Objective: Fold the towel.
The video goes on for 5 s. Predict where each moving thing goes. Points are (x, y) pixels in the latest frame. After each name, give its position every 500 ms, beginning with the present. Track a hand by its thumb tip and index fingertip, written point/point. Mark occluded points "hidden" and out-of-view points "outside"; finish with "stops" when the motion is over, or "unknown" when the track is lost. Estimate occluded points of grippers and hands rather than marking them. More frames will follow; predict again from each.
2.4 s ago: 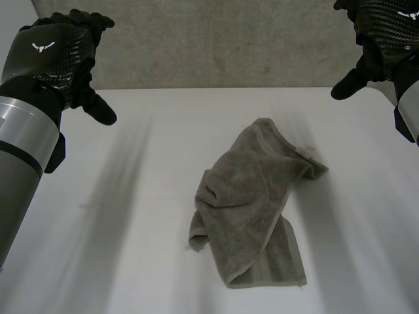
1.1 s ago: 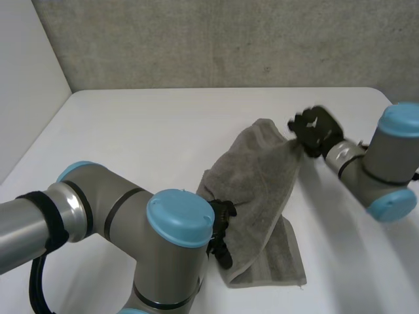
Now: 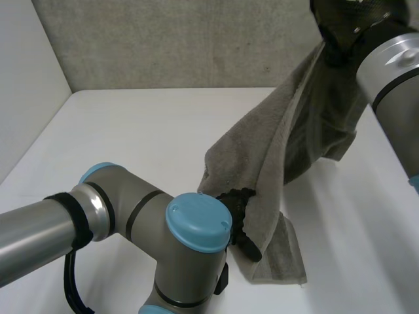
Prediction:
grey towel: (282, 152) (294, 141) (246, 156) (225, 186) (234, 187) (243, 182) (240, 183) (225, 184) (222, 92) (217, 115) (213, 155)
left hand: (258, 258)/(253, 192) (243, 222)/(244, 188) (172, 130)/(179, 106) (148, 171)/(160, 152) (167, 196)/(190, 159) (163, 195)/(175, 156) (150, 176)/(160, 145) (123, 185)/(134, 165) (109, 94)/(116, 73) (115, 131)/(124, 113) (113, 191)/(132, 162)
right hand: (329, 58)/(322, 36) (344, 40)/(338, 16) (327, 65)/(314, 35) (310, 130)/(296, 104) (327, 135)/(314, 108) (350, 127)/(342, 102) (357, 140)/(344, 118) (344, 181)/(328, 165) (341, 88)/(330, 63) (326, 134)/(311, 108) (320, 180)/(309, 159)

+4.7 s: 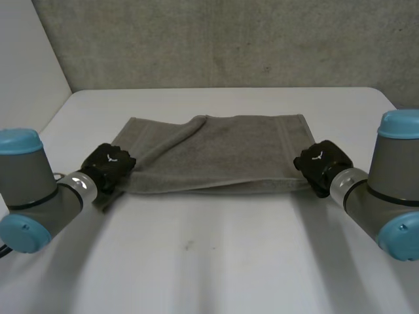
grey towel: (213, 155) (213, 156) (214, 155) (214, 154) (216, 164) (219, 191) (219, 196) (216, 193) (215, 192) (241, 196) (274, 202)
left hand: (123, 181)/(134, 164) (107, 198)/(132, 161) (105, 190)/(124, 156) (103, 182)/(115, 152) (91, 183)/(100, 159) (63, 200)/(75, 182) (81, 184)/(91, 163) (96, 177)/(111, 134) (96, 174)/(109, 119) (97, 177)/(108, 120) (98, 181)/(108, 123)
right hand: (317, 190)/(298, 165) (322, 174)/(317, 156) (321, 178)/(315, 160) (321, 183)/(313, 164) (335, 195)/(323, 175) (372, 221)/(348, 197) (343, 181)/(326, 162) (321, 160)/(307, 134) (347, 212)/(326, 171) (366, 195)/(347, 154) (380, 158)/(367, 120)

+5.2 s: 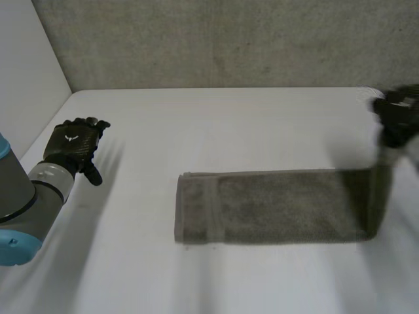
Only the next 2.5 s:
grey towel: (287, 204) (252, 205) (250, 205) (227, 200) (222, 209) (222, 209)
left hand: (98, 183)/(109, 125) (103, 186)/(114, 128) (109, 188)/(122, 130) (111, 188)/(124, 128) (139, 161)/(151, 96) (189, 228)/(197, 174)
right hand: (386, 143)/(375, 106) (244, 230)/(220, 194) (307, 218)/(288, 175) (211, 211)/(191, 182) (228, 212)/(198, 152) (253, 230)/(237, 178)

